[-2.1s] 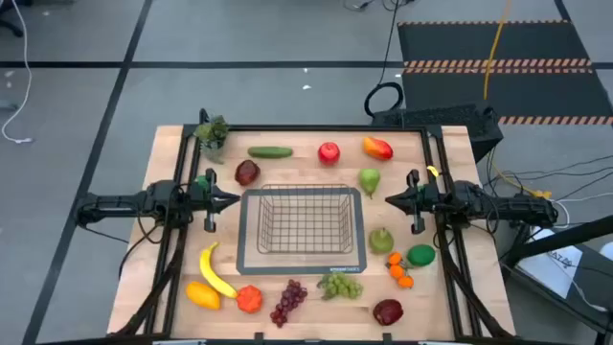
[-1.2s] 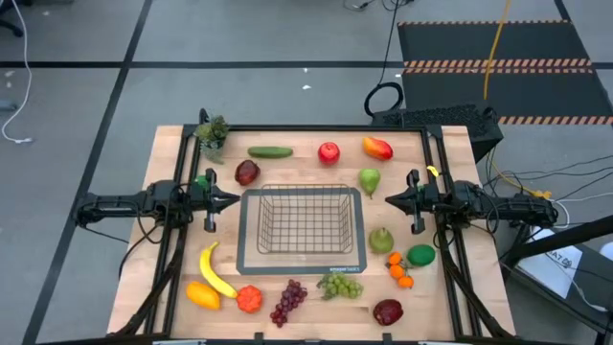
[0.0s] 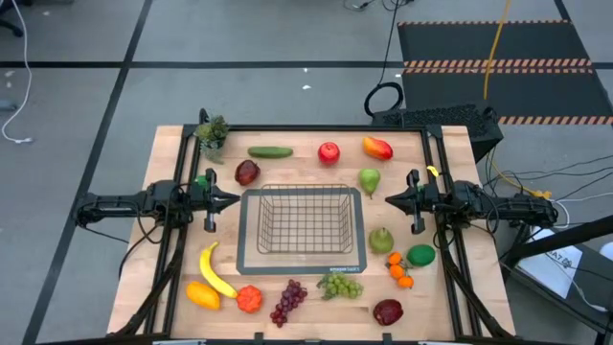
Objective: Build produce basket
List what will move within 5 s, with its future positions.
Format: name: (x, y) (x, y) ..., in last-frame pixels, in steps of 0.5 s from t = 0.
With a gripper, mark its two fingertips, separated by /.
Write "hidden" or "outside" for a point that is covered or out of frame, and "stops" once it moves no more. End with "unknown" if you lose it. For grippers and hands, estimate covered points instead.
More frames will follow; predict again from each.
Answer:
robot's left gripper: (240, 199)/(240, 201) (240, 199)/(240, 201) (240, 199)/(240, 201) (240, 199)/(240, 201) (240, 199)/(240, 201) (240, 199)/(240, 201) (240, 199)/(240, 201) (240, 198)/(240, 200) (240, 196)/(239, 198) (233, 188)/(233, 190) (227, 158)/(227, 160)
robot's right gripper: (385, 200)/(385, 200) (385, 200)/(385, 200) (385, 200)/(385, 200) (385, 200)/(385, 200) (385, 200)/(385, 200) (384, 199)/(384, 199) (390, 185)/(390, 185) (386, 165)/(386, 165) (380, 142)/(380, 142) (369, 145)/(369, 145) (369, 145)/(369, 145)

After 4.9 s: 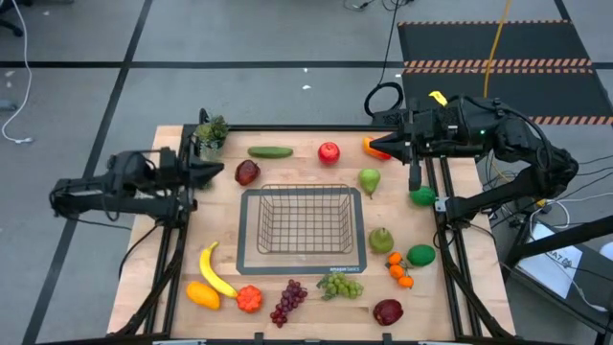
robot's left gripper: (227, 165)/(227, 168) (230, 132)/(230, 134) (253, 123)/(254, 125) (278, 134)/(278, 136) (277, 147)/(277, 149) (272, 160)/(272, 162) (266, 179)/(266, 181) (272, 176)/(273, 178) (277, 178)/(278, 180) stops
robot's right gripper: (369, 145)/(369, 145) (369, 145)/(369, 145) (371, 145)/(371, 145) (379, 146)/(379, 146) (379, 153)/(379, 153) (358, 188)/(358, 188) (367, 220)/(367, 220) (389, 223)/(389, 223) (389, 231)/(389, 229) (386, 239)/(386, 233) (382, 233)/(383, 224)

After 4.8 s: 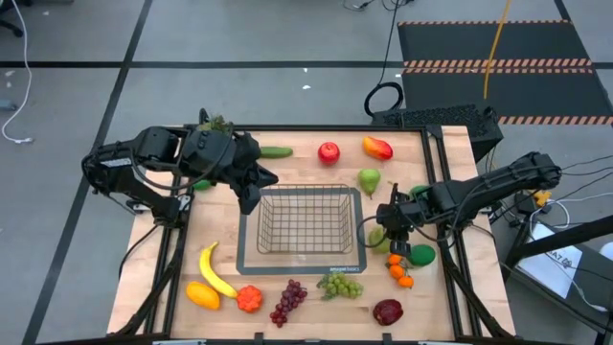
green pear: (381, 241) (381, 241) (381, 241) (381, 241) (378, 244) (380, 237) (373, 217) (376, 190) (374, 172) (358, 146) (339, 118)
robot's left gripper: (278, 178)/(279, 181) (278, 178)/(279, 180) (278, 178)/(279, 180) (278, 179)/(279, 181) (278, 178)/(279, 180) (278, 164)/(279, 166) (278, 160)/(279, 162) (276, 152)/(277, 154) (285, 147)/(287, 148) (290, 137)/(292, 139) (293, 135)/(295, 137)
robot's right gripper: (384, 236)/(384, 228) (382, 231)/(382, 223) (382, 230)/(382, 222) (383, 234)/(383, 229) (381, 234)/(381, 234) (388, 222)/(388, 222) (387, 201)/(387, 201) (396, 172)/(395, 171) (397, 160)/(397, 159) (382, 125)/(382, 124) (362, 112)/(363, 110)

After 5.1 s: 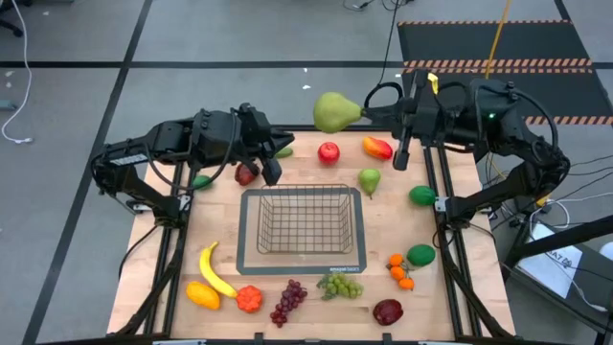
green pear: (335, 112) (337, 125) (338, 138) (337, 150) (331, 160) (325, 170) (328, 185) (330, 200) (330, 207) (329, 211) (329, 213)
robot's left gripper: (294, 137)/(295, 139) (294, 149)/(295, 152) (294, 149)/(295, 152) (294, 152)/(295, 154) (284, 164)/(284, 166) (270, 162)/(271, 164) (268, 158)/(269, 161) (268, 159)/(268, 161) (263, 172)/(263, 174) (253, 184)/(253, 186) (251, 176)/(252, 178)
robot's right gripper: (361, 114)/(362, 113) (362, 126)/(362, 125) (367, 128)/(367, 128) (367, 140)/(367, 139) (362, 142)/(362, 141) (346, 159)/(347, 158) (336, 168)/(336, 168) (334, 192)/(334, 191) (328, 196)/(328, 195) (332, 201)/(332, 200) (335, 204)/(337, 199)

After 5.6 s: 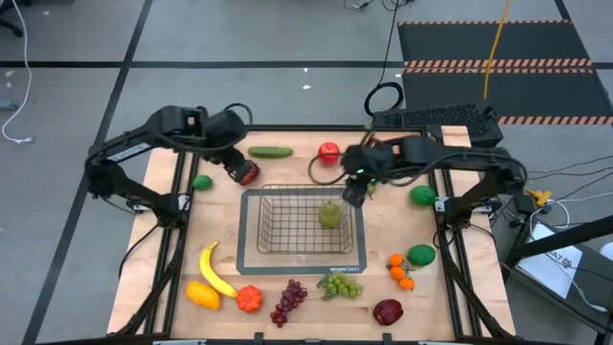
dark red apple: (247, 172) (247, 172) (247, 172) (247, 172) (247, 171) (248, 171) (254, 154) (266, 137) (290, 151) (313, 163) (323, 173)
robot's left gripper: (235, 156)/(242, 163) (220, 166)/(240, 177) (228, 168)/(246, 181) (233, 168)/(249, 182) (237, 164)/(252, 179) (240, 166)/(251, 178) (245, 150)/(257, 163) (255, 133)/(268, 145) (281, 150)/(291, 162) (304, 162)/(312, 174) (314, 170)/(321, 185)
robot's right gripper: (347, 179)/(353, 168) (365, 143)/(369, 133) (368, 141)/(371, 130) (357, 156)/(361, 148) (341, 162)/(347, 154) (340, 167)/(346, 159) (344, 170)/(349, 160) (362, 175)/(366, 165) (382, 172)/(384, 162) (393, 178)/(395, 168) (395, 191)/(396, 182)

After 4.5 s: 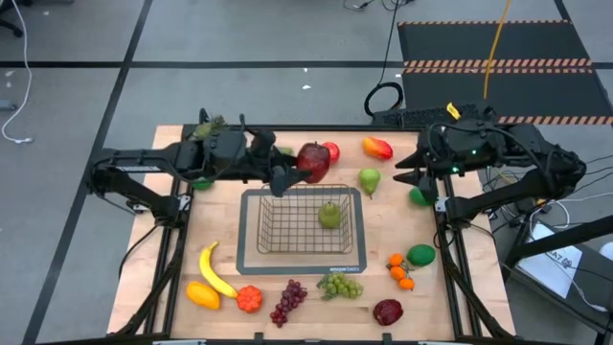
dark red apple: (313, 163) (323, 173) (323, 196) (315, 215) (315, 229) (315, 226) (312, 224) (303, 224) (292, 228) (288, 232) (286, 232)
robot's left gripper: (304, 162)/(312, 174) (314, 170)/(321, 185) (314, 188)/(319, 209) (308, 208)/(310, 231) (313, 216)/(305, 242) (312, 215)/(307, 241) (306, 219)/(314, 236) (286, 213)/(293, 234) (284, 222)/(288, 242) (274, 226)/(282, 245) (270, 227)/(279, 249)
robot's right gripper: (393, 178)/(395, 168) (395, 191)/(396, 182) (396, 191)/(397, 182) (395, 188)/(397, 180) (396, 188)/(397, 180) (395, 186)/(397, 178) (393, 185)/(396, 176) (381, 187)/(383, 179) stops

